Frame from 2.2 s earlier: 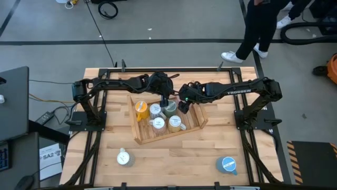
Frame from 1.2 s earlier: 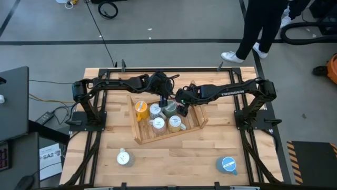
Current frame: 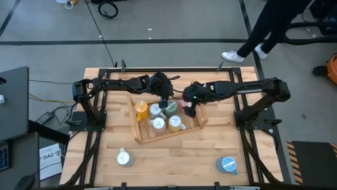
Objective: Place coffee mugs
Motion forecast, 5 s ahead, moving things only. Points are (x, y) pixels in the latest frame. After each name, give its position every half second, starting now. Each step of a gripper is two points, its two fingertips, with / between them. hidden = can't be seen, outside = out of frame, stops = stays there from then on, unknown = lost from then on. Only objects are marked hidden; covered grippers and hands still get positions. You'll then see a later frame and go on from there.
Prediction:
blue mug: (226, 165) (226, 165) (226, 165) (226, 165) (226, 165) (226, 165) (226, 165) (226, 165) (225, 165) (221, 165) (213, 159)
robot's left gripper: (173, 94)/(173, 95) (175, 97)/(175, 98) (177, 103)/(177, 104) (178, 110)/(178, 111) (178, 112)/(178, 113) (178, 112)/(178, 113) (178, 112)/(178, 113) (178, 112)/(178, 113) (178, 112)/(178, 113) (179, 113)/(178, 113) (181, 120)/(181, 120)
robot's right gripper: (182, 108)/(186, 95) (191, 131)/(193, 117) (212, 155)/(213, 140) (226, 166)/(229, 152) (238, 181)/(244, 167) (238, 182)/(243, 167) (237, 188)/(241, 173) (234, 182)/(239, 170) (234, 177)/(237, 171) (231, 174)/(232, 172) (221, 169)/(223, 167)

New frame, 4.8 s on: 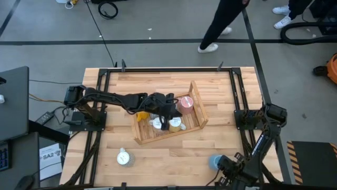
blue mug: (217, 163) (207, 154) (199, 143) (194, 137) (191, 127) (189, 118) stops
robot's left gripper: (182, 115)/(182, 116) (177, 126)/(177, 126) (176, 128)/(176, 128) stops
robot's right gripper: (226, 171)/(227, 169) (214, 163)/(215, 161) (204, 152)/(206, 151) (198, 147)/(199, 146) (197, 135)/(199, 134) (194, 126)/(195, 125) stops

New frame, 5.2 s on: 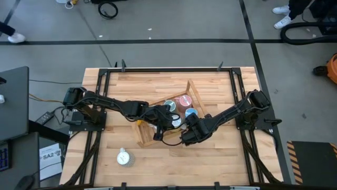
wooden tray: (167, 116) (167, 115) (166, 115) (166, 115) (166, 115) (166, 115) (166, 112) (165, 109) stops
yellow mug: (142, 113) (142, 113) (141, 113) (141, 113) (141, 113) (141, 113) (141, 109) (142, 101) stops
grey patterned mug: (155, 112) (155, 112) (155, 112) (155, 112) (155, 112) (155, 112) (155, 110) (155, 104) stops
pinkish-brown patterned mug: (160, 127) (160, 127) (160, 127) (160, 127) (160, 127) (160, 127) (157, 124) (155, 119) stops
robot's left gripper: (174, 128)/(174, 128) (174, 128)/(174, 128) (174, 128)/(174, 128) (173, 128)/(173, 128) (157, 141)/(157, 141) (149, 155)/(149, 155) (138, 142)/(138, 142) (133, 130)/(133, 130) (125, 144)/(125, 144) (113, 158)/(113, 158) (112, 159)/(112, 159)
robot's right gripper: (193, 126)/(196, 124) (191, 124)/(196, 121) (189, 120)/(194, 117) (195, 122)/(199, 119) (197, 124)/(201, 120) (196, 123)/(199, 118) (195, 123)/(198, 118) (192, 125)/(195, 120) (190, 125)/(193, 120) (188, 127)/(190, 121) (166, 141)/(166, 134)

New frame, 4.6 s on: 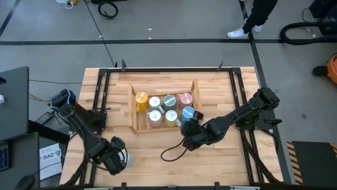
white textured mug: (125, 158) (125, 158) (125, 158) (125, 158) (125, 158) (129, 157) (134, 156) stops
robot's left gripper: (114, 159)/(114, 159) (112, 158)/(112, 158) (112, 158)/(112, 158) (112, 158)/(112, 158) (113, 158)/(113, 158) (117, 161)/(117, 161) (124, 159)/(124, 159) (126, 150)/(126, 150) (124, 157)/(124, 157) (120, 164)/(120, 164) (119, 173)/(120, 174)
robot's right gripper: (183, 129)/(186, 123) (164, 142)/(164, 135) (162, 145)/(162, 138) (155, 152)/(155, 145) (149, 162)/(148, 155) (146, 171)/(145, 165) (144, 171)/(142, 165) (141, 163)/(140, 157) (139, 155)/(139, 149) (140, 153)/(140, 147) (151, 154)/(150, 148)

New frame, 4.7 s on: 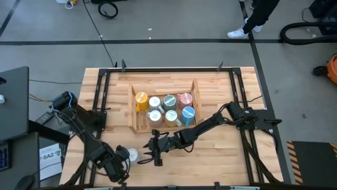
white textured mug: (133, 156) (133, 156) (133, 156) (134, 156) (134, 157) (137, 157) (142, 156) (149, 153) (149, 142) (147, 132) (145, 126)
robot's left gripper: (119, 171)/(119, 171) (121, 168)/(123, 171) (122, 161)/(125, 167) (123, 160)/(127, 166) (125, 159)/(128, 164) (128, 162)/(129, 164) (135, 162)/(136, 163) (144, 159)/(145, 160) (147, 152)/(149, 153) (144, 137)/(146, 138) (144, 135)/(147, 135)
robot's right gripper: (143, 154)/(143, 148) (159, 155)/(158, 149) (168, 161)/(166, 155) (168, 162)/(166, 155) (168, 162)/(166, 155) (172, 165)/(169, 158) (177, 164)/(175, 157) (180, 161)/(178, 154) (182, 158)/(180, 152) stops

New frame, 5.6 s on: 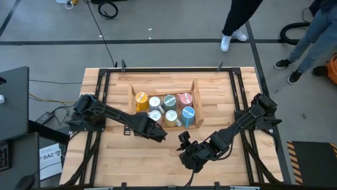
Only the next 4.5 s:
robot's left gripper: (142, 131)/(144, 131) (143, 128)/(145, 129) (143, 126)/(146, 126) (144, 125)/(146, 126) (143, 125)/(147, 126) (146, 130)/(151, 132) (163, 123)/(166, 127) (164, 116)/(165, 122) (133, 105)/(135, 111) (121, 105)/(123, 110)
robot's right gripper: (180, 156)/(177, 150) (180, 156)/(177, 150) (180, 157)/(177, 151) (180, 157)/(177, 151) (180, 157)/(177, 151) (179, 157)/(176, 151) (174, 160)/(172, 153) (179, 147)/(178, 140) (204, 125)/(203, 118) (216, 110)/(215, 103)

